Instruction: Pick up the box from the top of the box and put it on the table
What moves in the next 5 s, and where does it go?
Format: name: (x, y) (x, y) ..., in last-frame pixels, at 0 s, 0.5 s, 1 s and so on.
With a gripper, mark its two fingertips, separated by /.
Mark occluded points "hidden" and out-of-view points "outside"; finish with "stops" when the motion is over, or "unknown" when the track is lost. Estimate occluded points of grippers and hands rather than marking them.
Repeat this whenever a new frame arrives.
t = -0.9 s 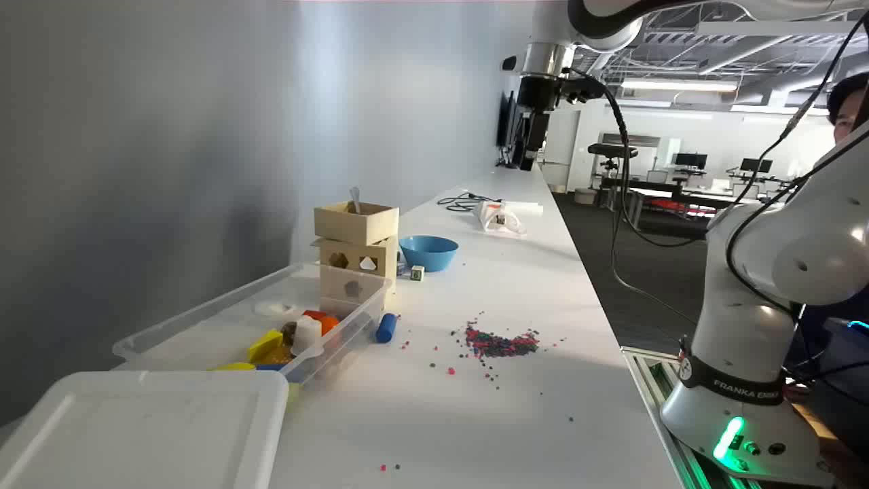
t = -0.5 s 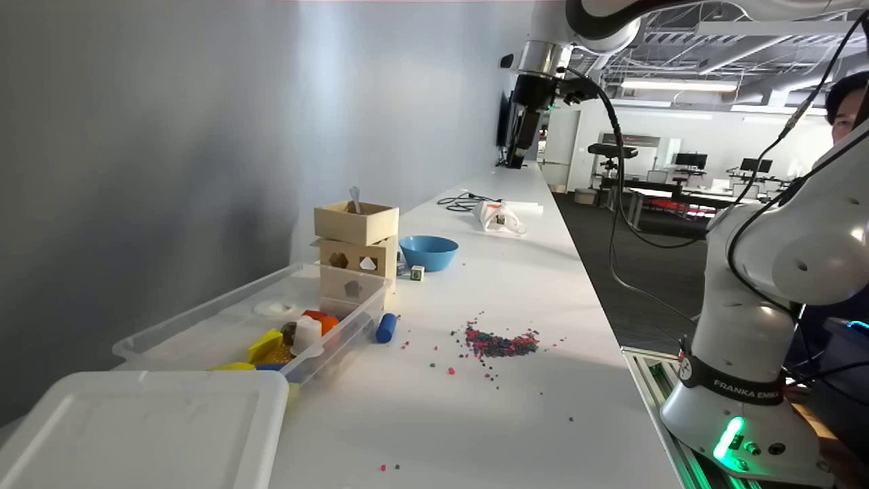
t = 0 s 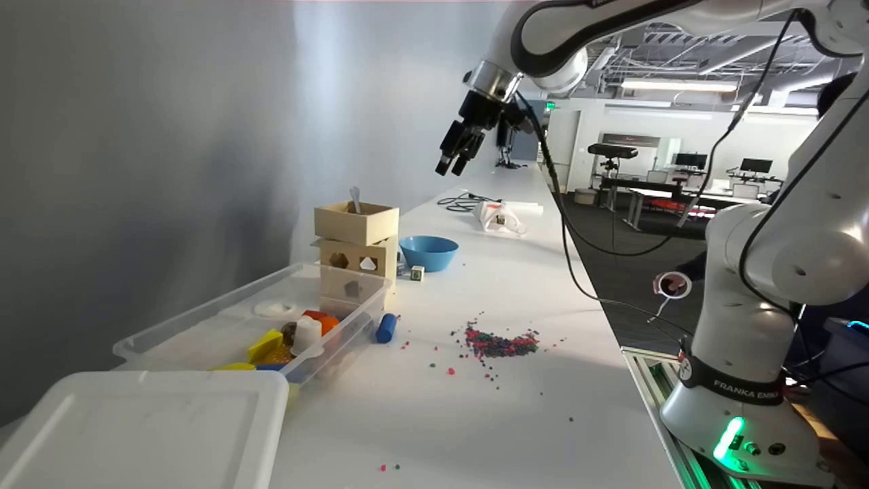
open wooden box with spoon: (356, 223) (356, 223) (356, 223) (356, 223) (355, 222) (358, 216) (378, 193) (424, 180) (467, 203) (484, 234) (487, 245)
gripper: (456, 174)/(441, 174) (414, 188)/(393, 190) (399, 202)/(376, 205) (386, 206)/(373, 207) (379, 207)/(377, 207) (383, 205)/(381, 205) (395, 177)/(393, 176) (442, 166)/(441, 165) (485, 189)/(484, 188) (501, 223)/(500, 223) (502, 227)/(501, 227)

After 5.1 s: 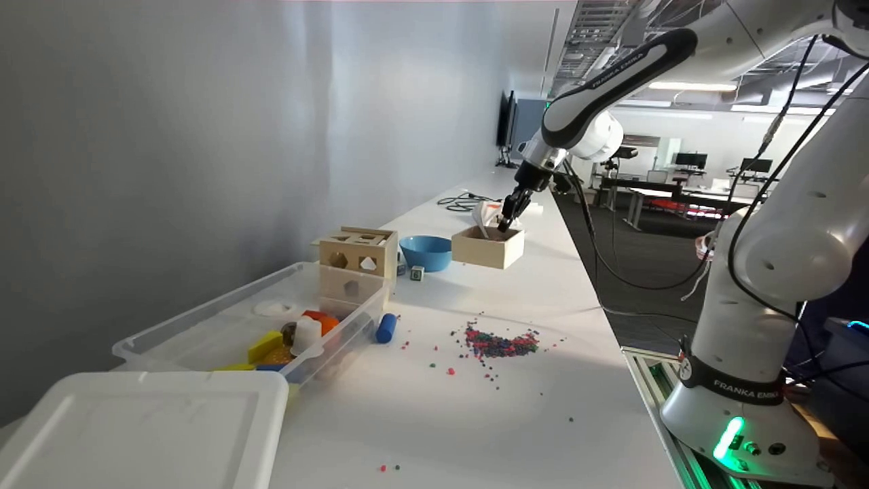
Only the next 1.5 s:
open wooden box with spoon: (487, 246) (491, 269) (496, 280) (498, 284)
gripper: (502, 230)/(501, 231) (506, 251)/(505, 252) (513, 260)/(512, 261) (514, 242)/(506, 242)

